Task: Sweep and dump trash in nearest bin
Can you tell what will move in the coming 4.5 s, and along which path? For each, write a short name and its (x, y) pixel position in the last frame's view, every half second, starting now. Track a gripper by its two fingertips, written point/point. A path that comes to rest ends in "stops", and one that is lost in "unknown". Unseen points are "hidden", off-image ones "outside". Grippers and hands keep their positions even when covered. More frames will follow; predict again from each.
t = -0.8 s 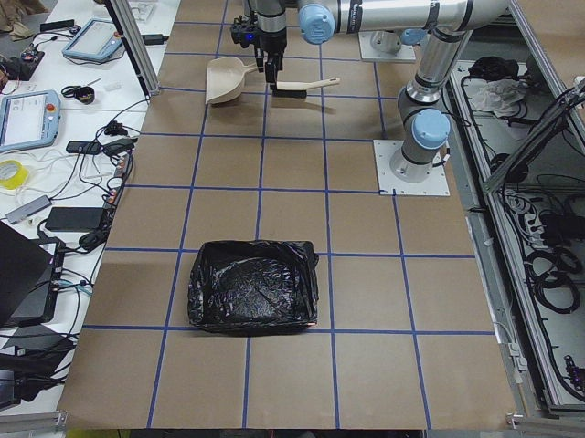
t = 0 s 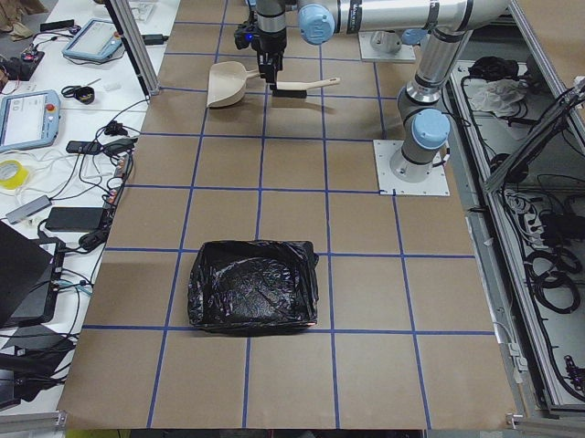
robot's right gripper: (264, 81)/(264, 76) (265, 81)/(265, 76) (265, 81)/(265, 76) (267, 83)/(267, 78) (268, 83)/(268, 78) (267, 83)/(267, 74) (265, 79)/(265, 67) (258, 54)/(260, 42) (263, 18)/(264, 6) outside

